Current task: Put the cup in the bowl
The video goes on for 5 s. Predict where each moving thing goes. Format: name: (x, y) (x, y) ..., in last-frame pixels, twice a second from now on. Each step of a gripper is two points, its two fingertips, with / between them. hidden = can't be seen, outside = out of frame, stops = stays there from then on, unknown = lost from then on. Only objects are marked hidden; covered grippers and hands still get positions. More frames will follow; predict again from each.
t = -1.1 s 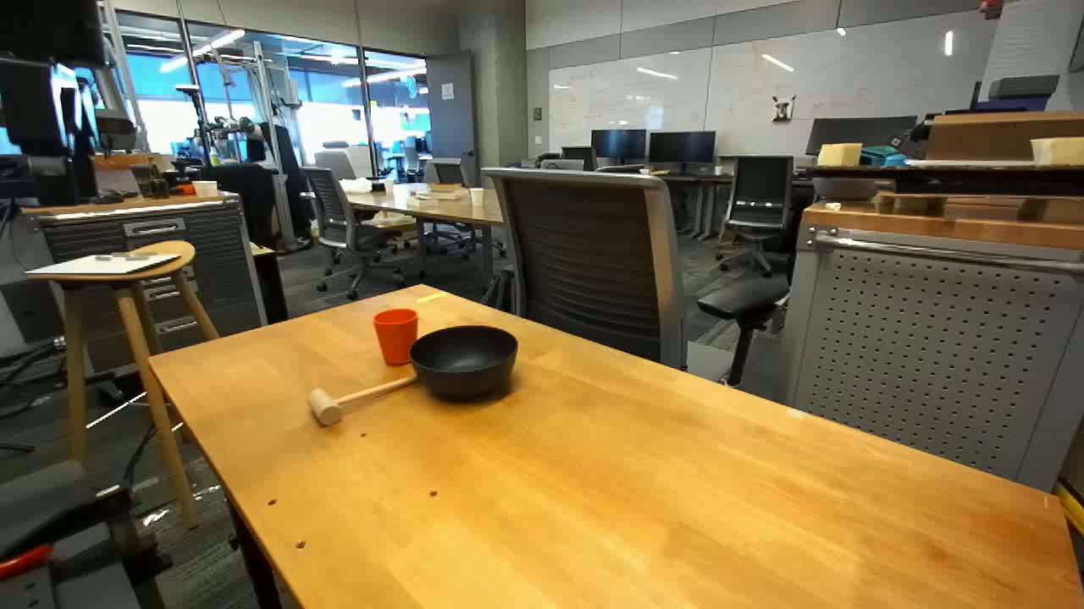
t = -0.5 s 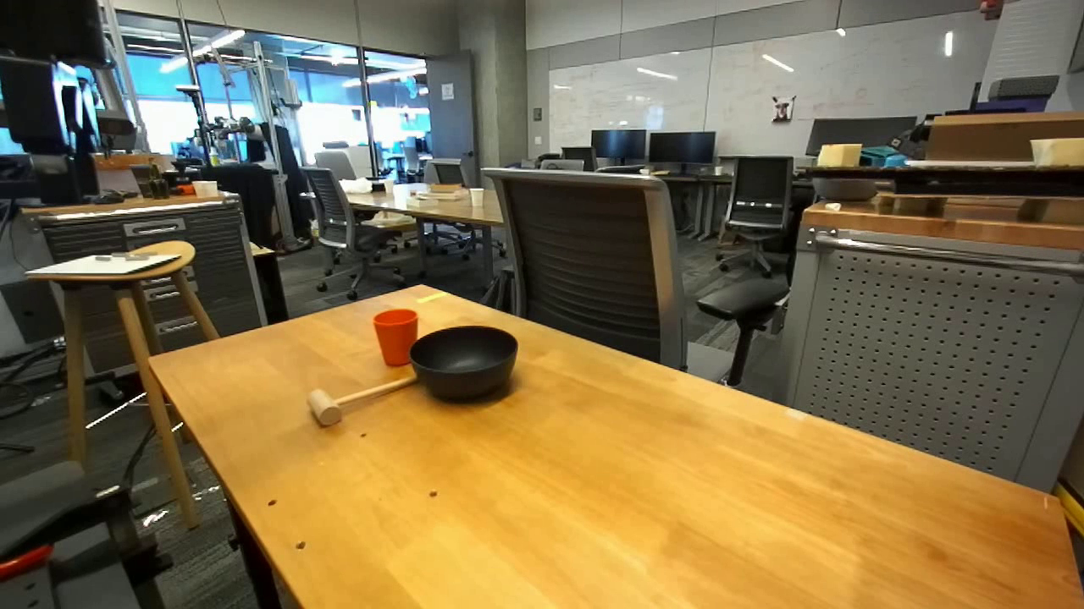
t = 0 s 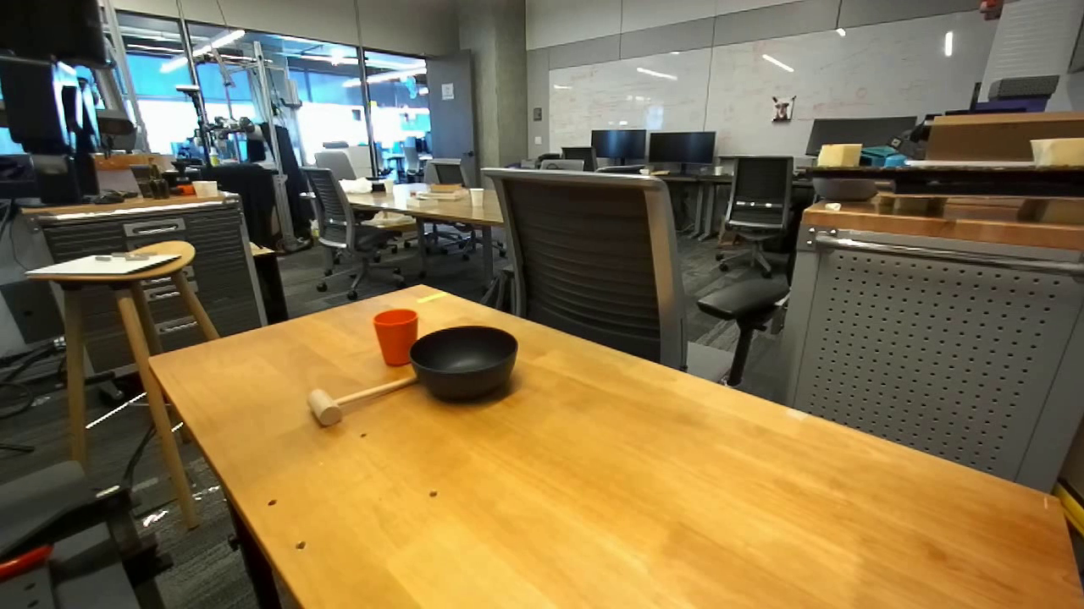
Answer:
orange cup: (396, 337) (396, 337) (396, 337) (396, 337) (396, 337) (396, 337) (396, 337) (396, 337) (392, 334) (413, 295) (454, 293)
gripper: (65, 201)/(86, 195) (110, 209)/(121, 203) (227, 219)/(217, 221) (324, 244)/(304, 249) (378, 284)/(356, 286) (420, 302)/(399, 304) (419, 317)/(410, 316) (403, 331)/(397, 330) (398, 325)/(396, 324) (418, 283)/(416, 283) (456, 277)/(456, 277)

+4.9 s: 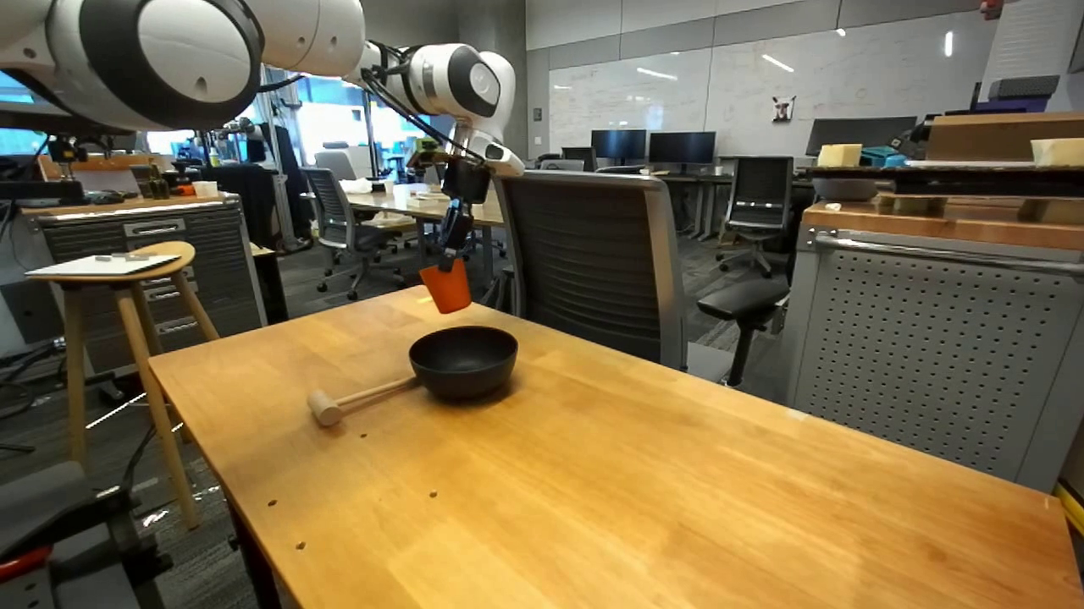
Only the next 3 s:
orange cup: (447, 286) (472, 312) (459, 345) stops
gripper: (446, 272)/(446, 272) (468, 297)/(468, 297) (455, 332)/(456, 331) (442, 328)/(448, 322) (417, 267)/(418, 264) (390, 194)/(378, 204) (365, 149)/(351, 159)

